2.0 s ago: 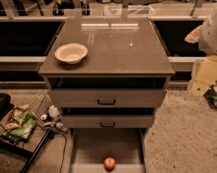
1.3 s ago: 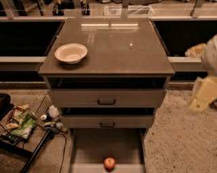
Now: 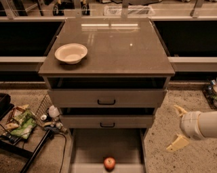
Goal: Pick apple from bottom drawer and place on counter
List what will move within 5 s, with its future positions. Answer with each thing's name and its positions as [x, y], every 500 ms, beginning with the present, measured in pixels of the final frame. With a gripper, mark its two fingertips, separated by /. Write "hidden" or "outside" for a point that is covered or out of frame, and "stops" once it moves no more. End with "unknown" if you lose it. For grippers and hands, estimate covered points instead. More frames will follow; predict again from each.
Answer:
robot gripper: [175, 106]/[168, 150] [167, 111]/[158, 152] [155, 119]/[144, 157] [143, 128]/[134, 163] [136, 136]/[129, 168] [133, 136]/[126, 167] [126, 139]/[120, 169] [119, 143]/[114, 170] [116, 146]/[112, 172] [112, 150]/[110, 172] [107, 154]/[106, 172]

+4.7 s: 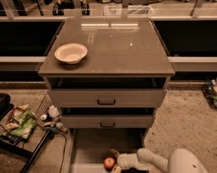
red apple: [110, 163] [107, 164] [105, 164] [107, 162] [113, 158] [128, 138] [142, 115] [146, 106] [146, 104] [145, 107] [143, 97]
robot gripper: [111, 150]/[110, 172] [105, 155]/[104, 171] [101, 157]/[100, 170] [102, 156]/[103, 169] [108, 152]/[109, 166] [122, 131]/[124, 144] [136, 107]/[138, 119] [139, 98]/[141, 111] [139, 96]/[141, 109] [138, 98]/[139, 112] [136, 88]/[136, 102]

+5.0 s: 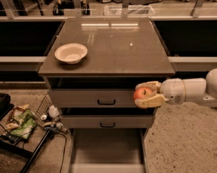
red apple: [143, 97] [144, 64] [148, 37] [148, 27] [139, 38] [135, 41] stops
robot gripper: [136, 88]/[136, 102] [137, 53]/[134, 67] [142, 28]/[138, 37] [142, 19]/[139, 25] [134, 31]/[131, 36] [130, 35]/[126, 40] [130, 35]/[125, 41] [130, 34]/[125, 39] [133, 30]/[124, 37] [143, 27]/[132, 36] [168, 28]/[156, 38]

